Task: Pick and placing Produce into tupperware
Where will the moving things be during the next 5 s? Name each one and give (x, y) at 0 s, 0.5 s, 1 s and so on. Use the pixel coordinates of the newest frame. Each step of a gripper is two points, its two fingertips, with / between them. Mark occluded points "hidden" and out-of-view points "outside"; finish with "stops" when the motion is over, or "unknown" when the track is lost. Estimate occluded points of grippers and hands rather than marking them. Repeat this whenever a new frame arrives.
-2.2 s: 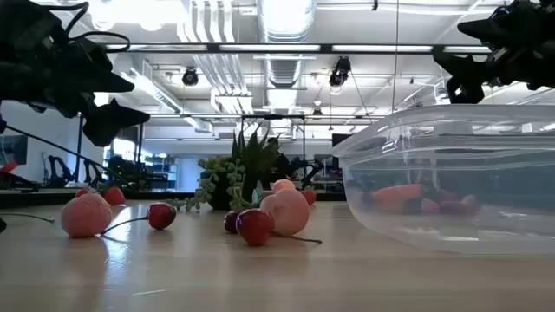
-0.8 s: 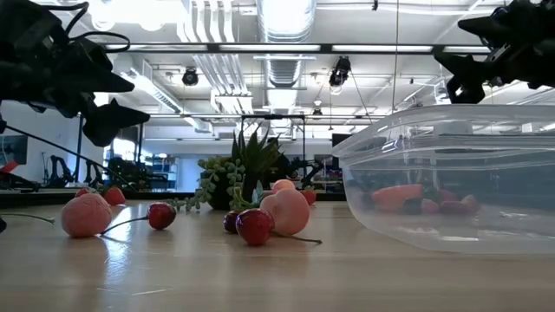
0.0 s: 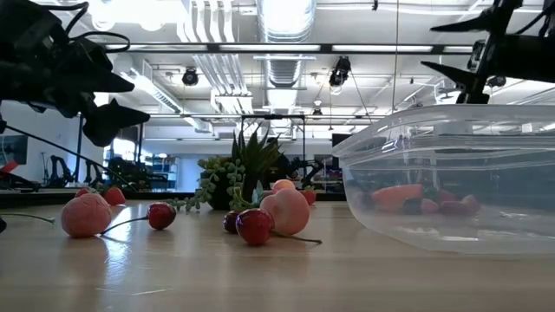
robot's right gripper: (426, 33)/(418, 62) outside (428, 38)/(440, 50) (522, 78)/(530, 87) outside outside outside outside outside outside outside

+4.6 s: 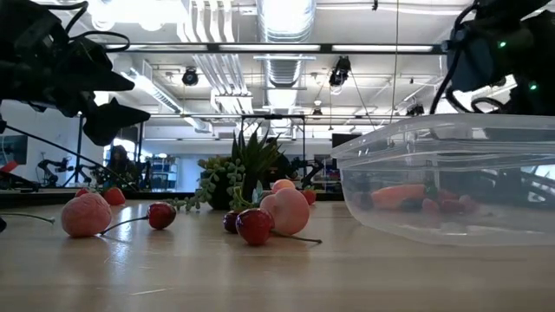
red cherry: hidden hidden hidden hidden hidden hidden hidden hidden (548, 128) (552, 213) hidden
robot's right gripper: outside outside outside outside outside outside (483, 99)/(501, 103) (546, 76)/(550, 86) outside/(553, 133) (508, 125)/(512, 145) (420, 127)/(439, 129)

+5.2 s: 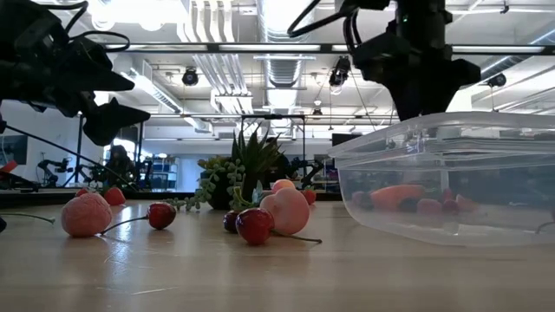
clear plastic container: (458, 178) (458, 178) (468, 176) (472, 175) stops
dark red cherry: (451, 207) (451, 207) (451, 207) (451, 207) (451, 207) (450, 205) (448, 197) (454, 138) (497, 101) (544, 149) (541, 198)
robot's right gripper: (408, 134)/(426, 135) (410, 173)/(424, 171) (449, 169)/(463, 166) (475, 202)/(481, 198) (456, 212)/(464, 209) (452, 218)/(460, 215) (452, 213)/(456, 211) (430, 135)/(435, 136) (498, 85)/(503, 94) outside (520, 97)/(524, 108)

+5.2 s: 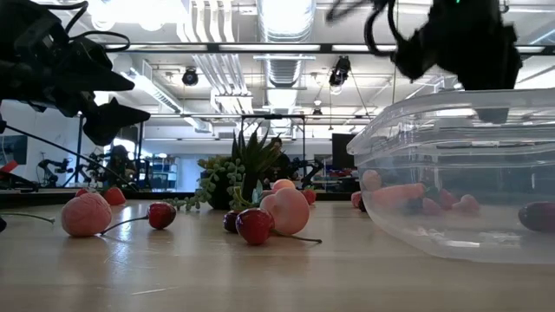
pink lychee: (467, 205) (467, 205) (467, 205) (467, 205) (465, 118) (499, 111) (516, 168) (510, 211) stops
robot's right gripper: (489, 125)/(498, 128) (468, 194)/(479, 190) (459, 213)/(472, 209) (464, 212)/(471, 210) (425, 112)/(432, 120) (529, 78)/(525, 96) (522, 127)/(513, 134) (437, 99)/(456, 97) (433, 150)/(444, 144) (446, 190)/(455, 184) (440, 204)/(451, 199)

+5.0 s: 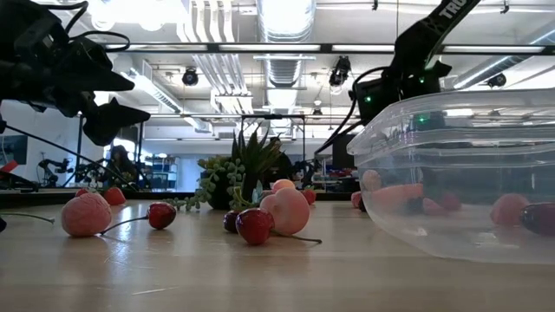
strawberry with green leaves: (447, 200) (447, 200) (440, 161) (468, 101) (531, 57) (532, 177) (529, 209) stops
robot's right gripper: (440, 204)/(451, 199) (443, 204)/(453, 201) (438, 192)/(448, 191) (440, 63)/(452, 78) (549, 45)/outside (533, 103)/(551, 116) (430, 83)/(455, 86) (417, 168)/(442, 168) (417, 194)/(442, 193) (419, 201)/(444, 199) (422, 204)/(441, 202)

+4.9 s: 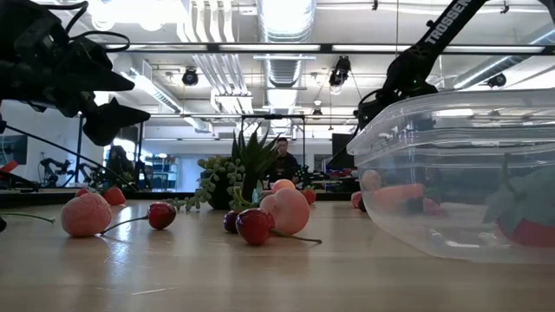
red strawberry: hidden hidden hidden (447, 137) (499, 88) hidden hidden hidden hidden hidden hidden
orange carrot: (399, 198) (399, 198) (399, 198) (399, 198) (399, 198) (397, 198) (395, 198) (393, 198) (386, 198) (379, 198) (377, 198)
blackberry: (365, 203) (365, 203) (365, 203) (365, 203) (365, 203) (365, 203) (364, 203) (363, 203) (356, 203) (350, 203) (349, 203)
robot's right gripper: (421, 204)/(442, 202) (425, 203)/(437, 202) (422, 198)/(433, 198) (431, 113)/(440, 120) (478, 87)/(490, 103) (439, 108)/(461, 122) (408, 143)/(423, 147) (398, 190)/(410, 189) (386, 202)/(402, 200) (374, 191)/(391, 191) (369, 201)/(392, 200)

